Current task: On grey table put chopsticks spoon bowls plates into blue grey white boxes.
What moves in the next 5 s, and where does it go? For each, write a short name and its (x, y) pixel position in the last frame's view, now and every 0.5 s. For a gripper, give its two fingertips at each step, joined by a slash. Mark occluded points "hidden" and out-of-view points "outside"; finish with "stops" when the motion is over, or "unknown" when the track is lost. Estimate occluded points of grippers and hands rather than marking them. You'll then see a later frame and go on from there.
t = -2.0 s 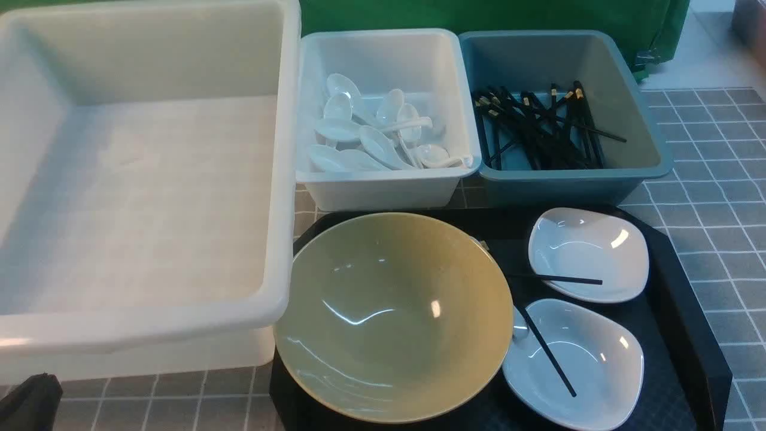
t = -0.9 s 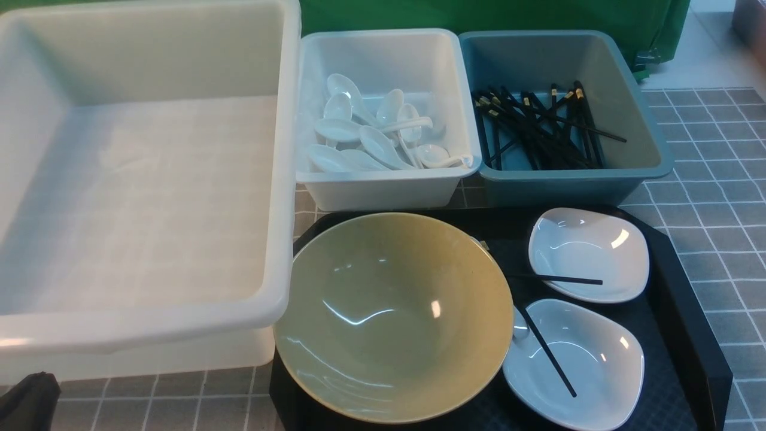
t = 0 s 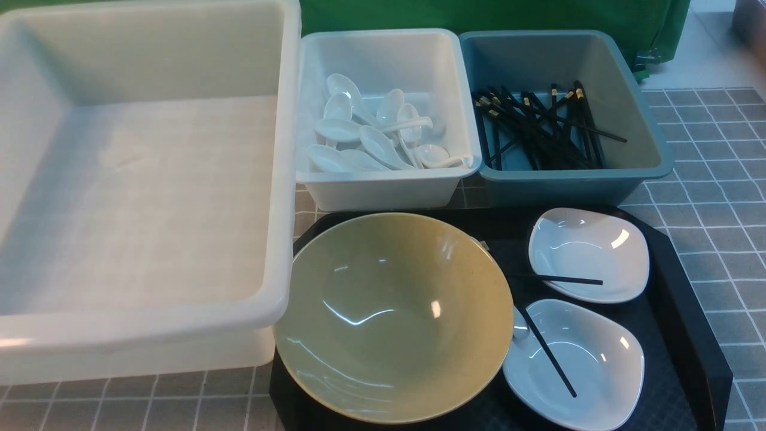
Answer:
large yellow bowl: (394, 317) (394, 317) (394, 317) (394, 317) (402, 321) (415, 323) (420, 324) (453, 320) (396, 207) (259, 77) (87, 165)
small white dish: (573, 364) (573, 364) (573, 364) (573, 364) (574, 365) (575, 365) (576, 365) (598, 369) (611, 367) (618, 364) (618, 364)
white soup spoon: (492, 284) (492, 284) (492, 284) (492, 284) hidden hidden hidden hidden hidden (507, 285) (507, 285)
black chopstick: (528, 318) (528, 318) (528, 318) (528, 318) (528, 318) (528, 318) (528, 318) (551, 305) (560, 297) stops
robot's left gripper: outside outside (202, 139)/(202, 139) (445, 263)/(445, 263) (494, 339)/(494, 340) (433, 206)/(462, 237) (374, 221)/(410, 256) (387, 245)/(395, 254) (407, 163)/(409, 164) outside outside
robot's right gripper: outside outside outside (723, 354)/(726, 352) (721, 349)/(724, 348) (719, 347)/(723, 346) (719, 346)/(723, 345) (719, 346)/(723, 345) (719, 346)/(723, 345) (715, 349)/(719, 347) (711, 346)/(715, 345)

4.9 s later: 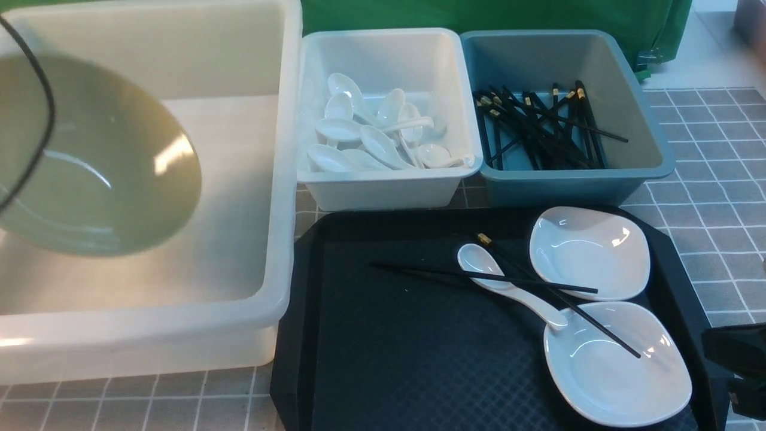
large yellow bowl: (81, 154) (108, 207) (89, 215) (89, 216) (86, 217) (84, 217) (74, 219) (67, 221) stops
small white dish: (618, 364) (618, 364) (618, 364) (618, 364) (618, 364) (618, 364) (618, 364) (618, 364) (618, 364) (609, 367) (598, 375)
black chopstick: (559, 295) (559, 295) (559, 295) (559, 295) (559, 295) (559, 295) (559, 295) (559, 295) (559, 295) (552, 300) (535, 310)
robot's left gripper: outside (8, 206)/(14, 205) outside (62, 232)/(65, 232) (1, 227)/(4, 227) (65, 176)/(67, 176) (19, 239)/(22, 238) (44, 86)/(47, 85) (128, 270)/(131, 271) (107, 349)/(110, 351) (101, 341)/(104, 343)
robot's right gripper: (711, 346)/(715, 345) (711, 346)/(715, 344) (711, 343)/(715, 341) (711, 339)/(715, 338) (710, 339)/(715, 337) (704, 344)/(710, 342) (698, 358)/(706, 356) (641, 349)/(660, 336) (560, 288)/(590, 267) (534, 299)/(554, 281) (535, 295)/(536, 294)

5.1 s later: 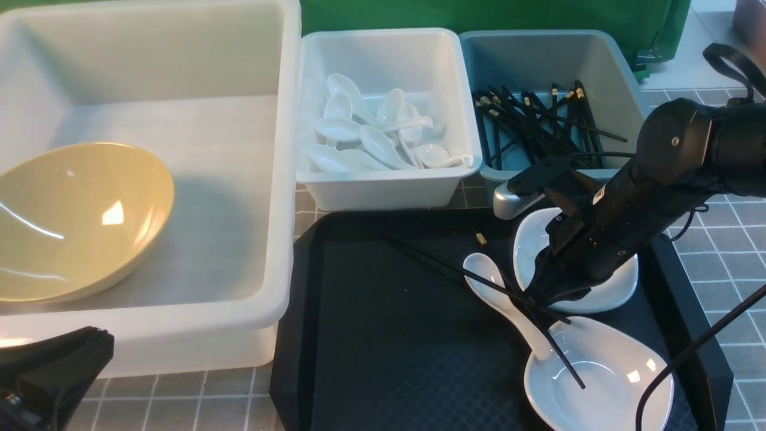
small white dish: (576, 260) (577, 257) (578, 257) (578, 257) (578, 257) (578, 257) (578, 257) (575, 252) stops
white soup spoon: (505, 303) (505, 303) (507, 303) (506, 286) (508, 287) (509, 299) (509, 300) (492, 269) (467, 212) (425, 159) (383, 105)
black chopstick: (476, 278) (476, 278) (469, 279) (471, 262) (462, 265) (463, 266) (463, 264) (433, 240) (409, 210) stops
black chopstick: (531, 311) (531, 311) (535, 299) (527, 282) (501, 302) (495, 332) (496, 335) hidden (462, 170) (465, 162) (468, 153)
robot's right gripper: (536, 299)/(538, 298) (506, 282)/(524, 270) (504, 318)/(521, 307) (509, 286)/(513, 283) (506, 293)/(514, 287) (498, 287)/(522, 261) (455, 307)/(470, 286) (442, 291)/(445, 287) (423, 214)/(426, 210) (359, 92)/(363, 89) (344, 88)/(348, 86)

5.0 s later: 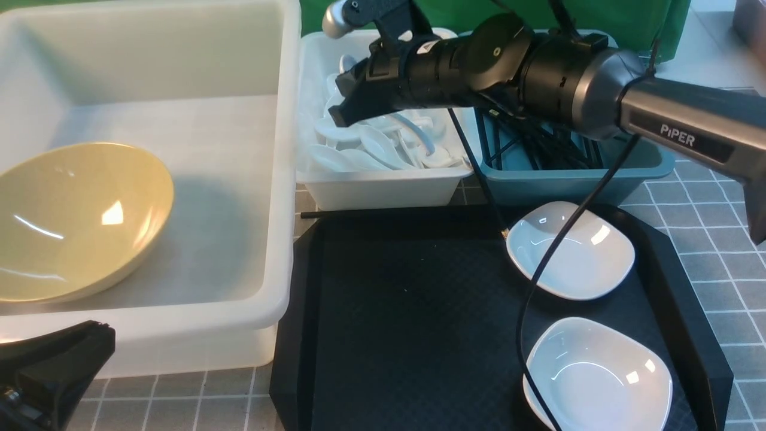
small white dish: (597, 378) (597, 378) (597, 378) (597, 378) (597, 378) (597, 378) (596, 379) (594, 379) (551, 327) (470, 183) (338, 171)
small white dish: (571, 250) (571, 250) (571, 250) (571, 250) (585, 258) (590, 261) stops
white soup spoon: (383, 105) (346, 151) stops
black chopstick: (468, 153) (468, 153) (468, 153) (468, 153) (483, 104) (512, 87) (524, 99) (520, 116) (518, 122) stops
robot's left gripper: (102, 336)/(105, 337) (103, 336)/(106, 337) (103, 335)/(106, 337) (103, 334)/(106, 336) (103, 334)/(106, 335) (103, 334)/(106, 335) (103, 334)/(106, 335) (107, 333)/(110, 334) (106, 330)/(109, 331) (40, 303)/(43, 304) (27, 300)/(31, 301)
robot's right gripper: (344, 88)/(348, 86) (328, 75)/(350, 59) (442, 129)/(469, 110) (461, 150)/(467, 146) (473, 117)/(478, 113) outside (568, 53)/(613, 39) (634, 348)/(668, 330) (598, 374)/(610, 369) (580, 218)/(584, 216) (254, 91)/(259, 87)

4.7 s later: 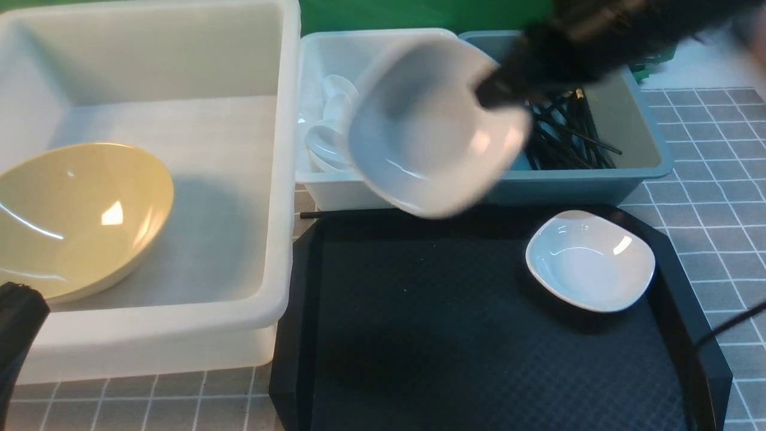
small white dish: (438, 126) (271, 201) (209, 245) (200, 265) (190, 285) stops
small white dish: (590, 261) (590, 261) (590, 261) (590, 261) (590, 261) (575, 285) (560, 308) (554, 308) (510, 250) (328, 77) (189, 227)
robot's right gripper: (482, 103)/(487, 100) (244, 152)/(248, 147) (231, 218)/(244, 206) (244, 114)/(277, 79) (643, 229)/(651, 222) (593, 292)/(595, 291) (532, 282)/(541, 276) (567, 308)/(600, 293) (583, 258)/(587, 256) (335, 13)/(340, 8) (218, 204)/(223, 197)

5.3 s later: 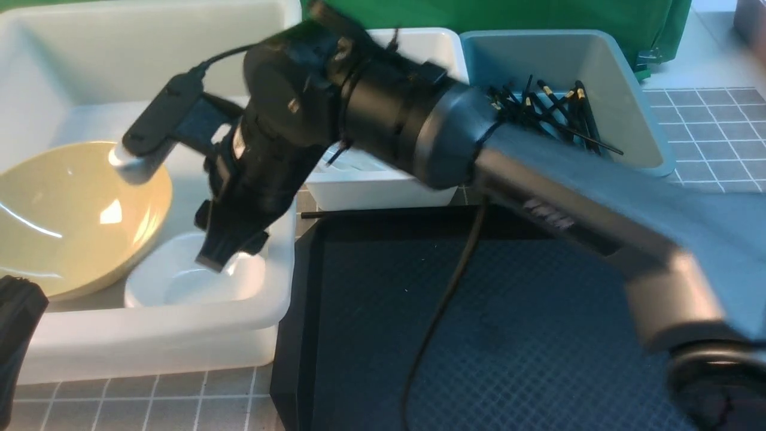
robot's left gripper: (25, 291)/(29, 293) (27, 293)/(30, 294) (16, 284)/(20, 286) (27, 294)/(31, 295) (27, 294)/(30, 295) (32, 299)/(36, 300) (37, 304)/(41, 305) (38, 306)/(41, 308) (29, 351)/(32, 351) (49, 387)/(52, 387) (49, 387)/(52, 387)
robot's right gripper: (224, 244)/(248, 210) outside (699, 146)/(703, 143) (691, 330)/(694, 327) (717, 407)/(720, 405) outside outside stops

